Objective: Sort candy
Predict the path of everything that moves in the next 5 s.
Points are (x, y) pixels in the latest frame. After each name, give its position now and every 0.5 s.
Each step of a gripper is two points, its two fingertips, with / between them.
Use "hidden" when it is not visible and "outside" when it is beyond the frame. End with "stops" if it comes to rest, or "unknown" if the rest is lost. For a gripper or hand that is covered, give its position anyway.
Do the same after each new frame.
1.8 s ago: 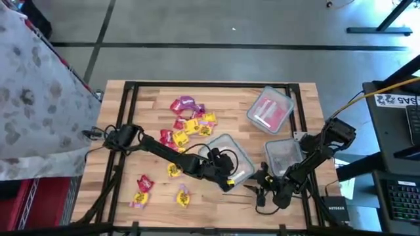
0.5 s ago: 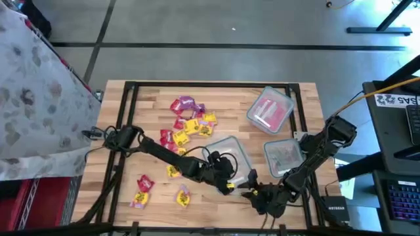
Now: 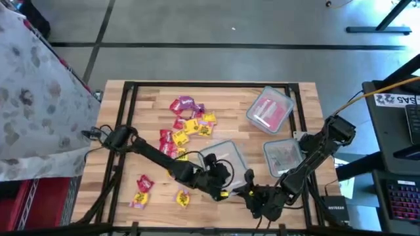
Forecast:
clear lid with blue rim: (224, 167) (230, 150) (256, 116) (267, 108) (271, 109) stops
yellow candy: (182, 197) hidden (182, 197) (182, 197) hidden (182, 197) (182, 197) hidden hidden hidden (209, 155)
left gripper: (224, 170)/(222, 174) (220, 167)/(220, 168) (214, 170)/(214, 172) (209, 172)/(209, 174) (198, 176)/(201, 182) (181, 185)/(190, 194) (175, 191)/(187, 198) (178, 195)/(184, 198) (208, 169)/(213, 174) (207, 162)/(213, 165) (206, 156)/(215, 157)
right gripper: (232, 190)/(236, 194) (232, 172)/(234, 174) (246, 128)/(248, 129) (255, 120)/(258, 122) (257, 122)/(265, 124) (250, 149)/(256, 156) (245, 182)/(247, 192) (245, 185)/(246, 195) (249, 186)/(250, 197) stops

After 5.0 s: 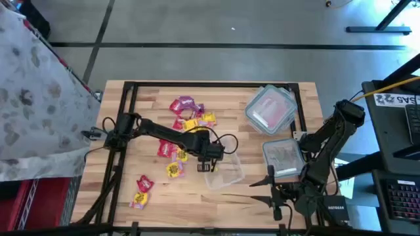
yellow candy: (175, 170) (175, 170) hidden hidden hidden hidden hidden (223, 151) stops
left gripper: (206, 156)/(215, 157) (197, 161)/(210, 167) (170, 167)/(182, 175) (171, 168)/(180, 174) (174, 169)/(181, 173) (195, 165)/(201, 168) (215, 155)/(224, 156) (208, 152)/(221, 151) (193, 154)/(206, 155) (178, 156)/(191, 158) (179, 160)/(189, 161)

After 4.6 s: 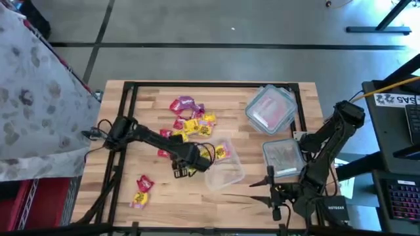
yellow candy: (180, 138) (180, 138) (180, 138) (180, 138) (180, 138) (180, 138) (179, 138) (178, 138) (179, 142) (180, 145) (181, 147)
left gripper: (175, 156)/(188, 159) (180, 160)/(190, 162) (184, 165)/(192, 165) (191, 164)/(198, 163) (199, 159)/(208, 157) (207, 155)/(218, 152) (194, 146)/(207, 143) (179, 140)/(192, 137) (177, 143)/(189, 139) (178, 147)/(188, 143) (179, 150)/(187, 145)

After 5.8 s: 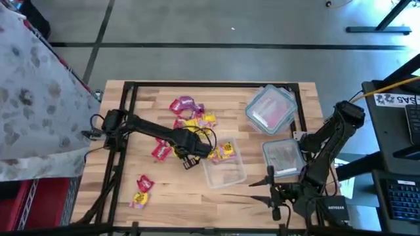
yellow candy: (220, 154) hidden hidden hidden hidden (213, 151) stops
yellow candy: (180, 149) hidden (219, 159) hidden hidden (212, 158) stops
left gripper: (179, 152)/(186, 148) (201, 157)/(208, 154) (214, 159)/(222, 157) (211, 160)/(220, 159) (207, 161)/(218, 161) (182, 185)/(193, 189) (159, 201)/(170, 207) (147, 200)/(159, 205) (139, 200)/(150, 204) (140, 199)/(148, 203) (146, 199)/(152, 203)

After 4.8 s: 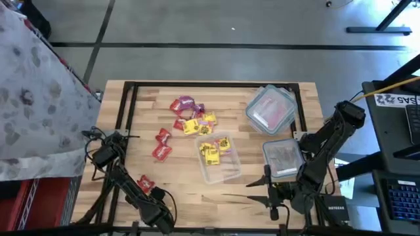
yellow candy: (224, 144) (224, 144) (224, 144) (224, 144) (220, 140) (222, 142) (222, 142) (222, 142) (220, 143) (215, 144) (215, 143)
left gripper: (141, 198)/(147, 202) (153, 201)/(159, 205) (195, 175)/(200, 179) (209, 159)/(216, 161) (203, 161)/(212, 173) (203, 168)/(213, 182) (197, 138)/(209, 144) (196, 129)/(206, 134) (199, 133)/(207, 138) (202, 138)/(208, 142) (203, 136)/(209, 138)

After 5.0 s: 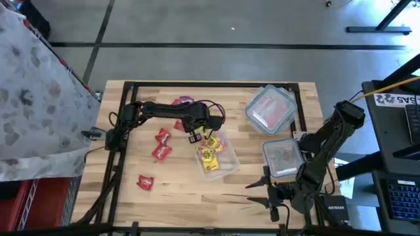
clear plastic container: (216, 155) (217, 155) (217, 155) (217, 155) (217, 155) (223, 162) (225, 164) stops
yellow candy: (204, 151) (204, 151) (204, 151) (204, 151) (204, 151) (210, 155) stops
yellow candy: (215, 143) hidden hidden hidden (217, 144) (225, 153) (229, 158) stops
yellow candy: (208, 154) (208, 155) (208, 155) (208, 155) (208, 155) (215, 162) (217, 164) stops
yellow candy: (210, 162) (210, 162) (210, 162) (210, 162) (210, 162) (217, 168) (219, 170) stops
yellow candy: (211, 165) (211, 165) (211, 165) (211, 165) (211, 165) (217, 171) (219, 173) stops
yellow candy: (207, 134) hidden hidden hidden (212, 142) (219, 152) (222, 155) stops
yellow candy: hidden (209, 119) (209, 119) hidden hidden hidden (222, 149) stops
left gripper: (203, 136)/(209, 138) (213, 145)/(219, 143) (209, 147)/(220, 144) (203, 138)/(215, 134) (198, 130)/(208, 127) (211, 141)/(218, 138) (213, 142)/(222, 141) (208, 139)/(221, 141) (212, 139)/(220, 141) (216, 140)/(220, 142) (217, 141)/(221, 144)

